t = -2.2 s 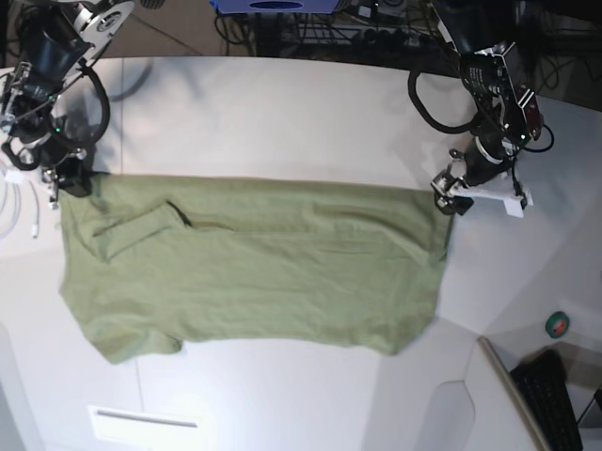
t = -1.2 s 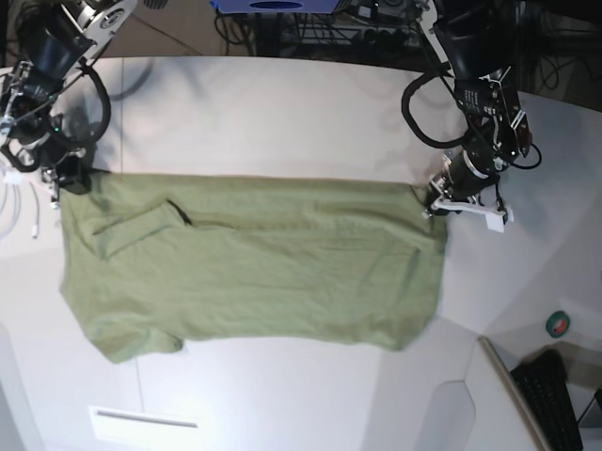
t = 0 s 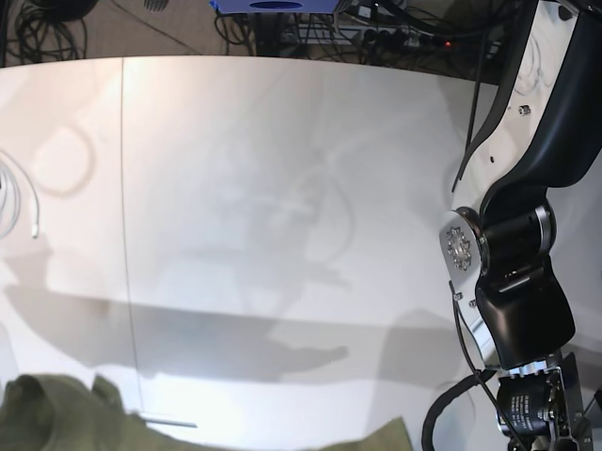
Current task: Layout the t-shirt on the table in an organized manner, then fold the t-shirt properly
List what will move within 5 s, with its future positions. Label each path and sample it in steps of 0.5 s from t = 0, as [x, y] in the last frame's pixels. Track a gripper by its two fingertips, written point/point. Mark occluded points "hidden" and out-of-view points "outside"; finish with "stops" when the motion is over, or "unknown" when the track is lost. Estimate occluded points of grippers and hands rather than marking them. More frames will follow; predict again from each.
green t-shirt: [141, 438] [183, 342] [225, 247] [251, 187] [252, 179] [253, 170] stops
robot's left gripper: outside [420, 328]/[419, 329] [447, 186]/[445, 186] [459, 136]/[457, 136] [458, 125]/[457, 125] [489, 119]/[457, 133] [564, 143]/[535, 162] [553, 151]/[551, 153] [550, 152]/[550, 152] stops
robot's right gripper: outside [25, 279]/[25, 278] [68, 141]/[68, 140] [75, 96]/[75, 95] [79, 90]/[79, 89] [50, 96]/[47, 72] outside [56, 244]/[33, 231] [59, 261]/[36, 250] [73, 265]/[50, 255] [81, 255]/[58, 244]

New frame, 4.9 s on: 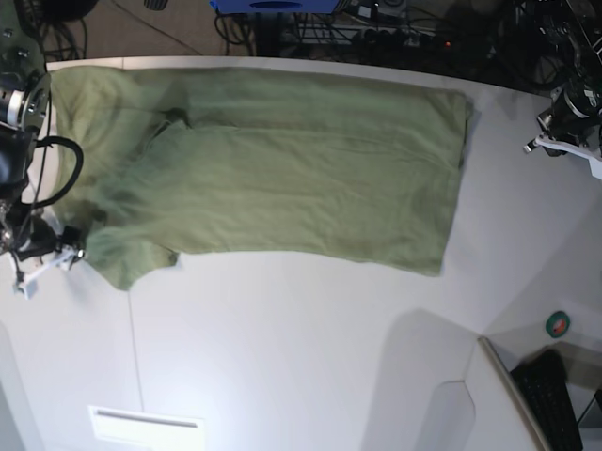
robot's left gripper: [549, 151]/[549, 151] [546, 149]/[546, 149] [545, 150]/[545, 150] [544, 151]/[544, 151] [544, 150]/[544, 150] [545, 148]/[545, 148] [545, 148]/[545, 148] [511, 205]/[492, 210] [471, 271]/[422, 277] [442, 256]/[397, 254] [415, 250]/[401, 248]
robot's right gripper: [76, 259]/[53, 249] [79, 248]/[74, 246] [55, 259]/[53, 258] [101, 201]/[99, 200] [82, 258]/[57, 246] [97, 237]/[74, 225] [87, 232]/[86, 231] [79, 243]/[78, 243] [83, 250]/[82, 250] stops

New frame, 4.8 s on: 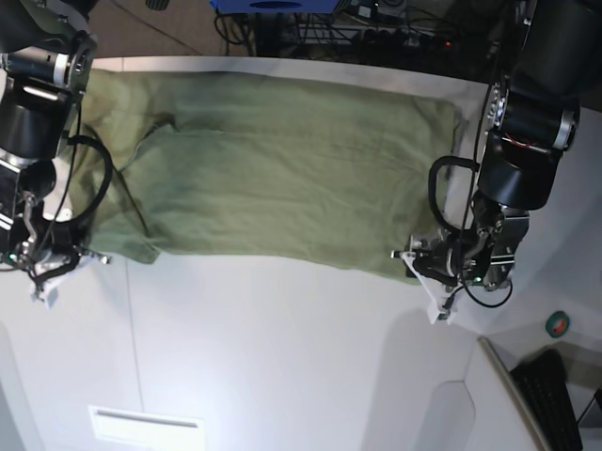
green t-shirt: [255, 169] [254, 166] [251, 154] [245, 147] stops
robot's left gripper: [421, 250]/[402, 248] [404, 244]/[402, 244] [424, 212]/[422, 212] [421, 180]/[419, 181] [433, 169]/[406, 169] [479, 189]/[446, 195] [457, 200]/[426, 197] [447, 202]/[416, 200] [436, 212]/[406, 211] [432, 208]/[403, 210] [423, 203]/[394, 204]

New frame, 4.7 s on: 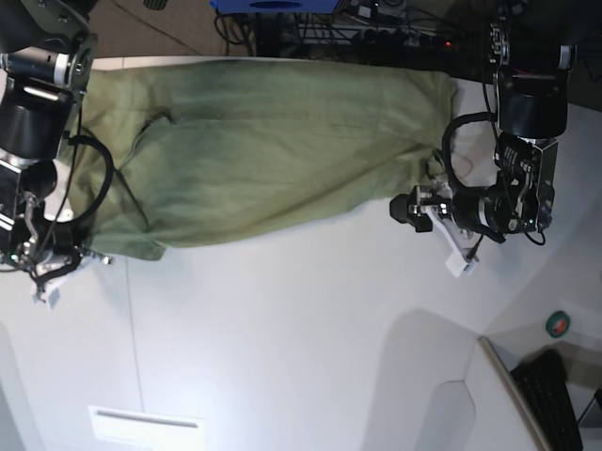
green t-shirt: [245, 147] [245, 147] [245, 147] [245, 147] [249, 161] [252, 175] [255, 186] [253, 188] [252, 187] [256, 176] [256, 156]
robot's left gripper: [423, 207]/[395, 208] [425, 191]/[397, 190] [427, 188]/[399, 185] [419, 185]/[403, 184] [417, 219]/[415, 219] [421, 270]/[419, 270] [422, 268]/[420, 268] [423, 266]/[420, 266] [425, 267]/[423, 266] [442, 225]/[440, 225] [447, 193]/[445, 192]
robot's right gripper: [84, 251]/[83, 251] [84, 251]/[83, 251] [84, 251]/[83, 251] [84, 251]/[83, 251] [84, 251]/[83, 251] [94, 289]/[93, 289] [97, 305]/[97, 305] [82, 309]/[81, 309] [95, 308]/[94, 308] [89, 281]/[89, 281] [91, 250]/[90, 250]

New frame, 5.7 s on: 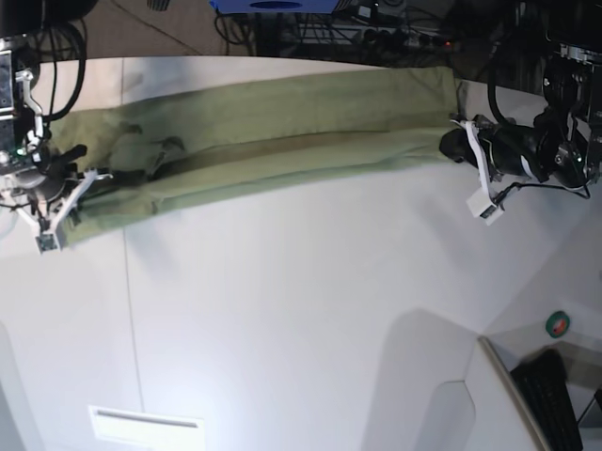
green t-shirt: [245, 141] [241, 140] [240, 139] [239, 134] [240, 133] [240, 133] [240, 133] [240, 140] [242, 157] [239, 174] [239, 175]
robot's left gripper: [444, 149]/[443, 147] [422, 123]/[421, 121] [429, 119]/[427, 117] [430, 113]/[428, 111] [433, 118]/[430, 115] [482, 176]/[457, 159] [423, 142]/[423, 142] [411, 106]/[411, 106] [386, 124]/[385, 124] [405, 176]/[405, 176] [458, 199]/[458, 199]
robot's right gripper: [73, 217]/[72, 217] [71, 201]/[70, 201] [66, 198]/[66, 198] [67, 183]/[67, 183] [78, 180]/[55, 182] [62, 204]/[25, 203] [59, 203]/[54, 203] [77, 185]/[77, 185] [79, 181]/[79, 181] [80, 185]/[80, 185] [67, 217]/[66, 216]

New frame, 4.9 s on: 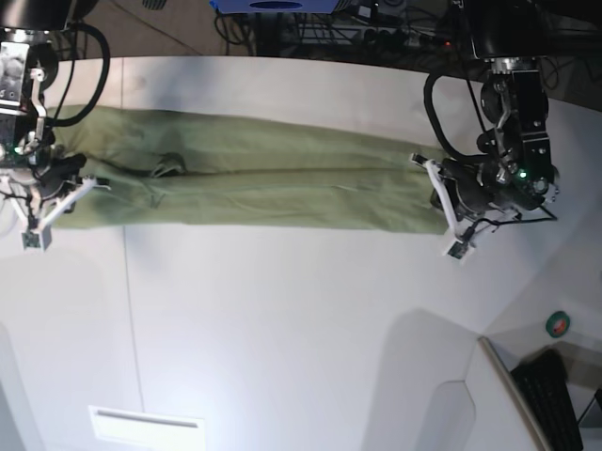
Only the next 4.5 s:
green t-shirt: [239, 175] [239, 175] [239, 175] [239, 175] [240, 176] [241, 175] [250, 179] [227, 175] [215, 174] [207, 174]
robot's left gripper: [435, 198]/[435, 198] [541, 193]/[519, 190] [495, 191]/[461, 190] [455, 201]/[423, 200] [456, 200]/[428, 201] [441, 194]/[439, 194] [450, 214]/[447, 213] [390, 204]/[387, 202] [344, 193]/[341, 191] [315, 189]/[312, 186]
robot's right gripper: [68, 213]/[68, 213] [45, 210]/[44, 209] [54, 196]/[53, 196] [63, 194]/[62, 193] [68, 195]/[67, 194] stops

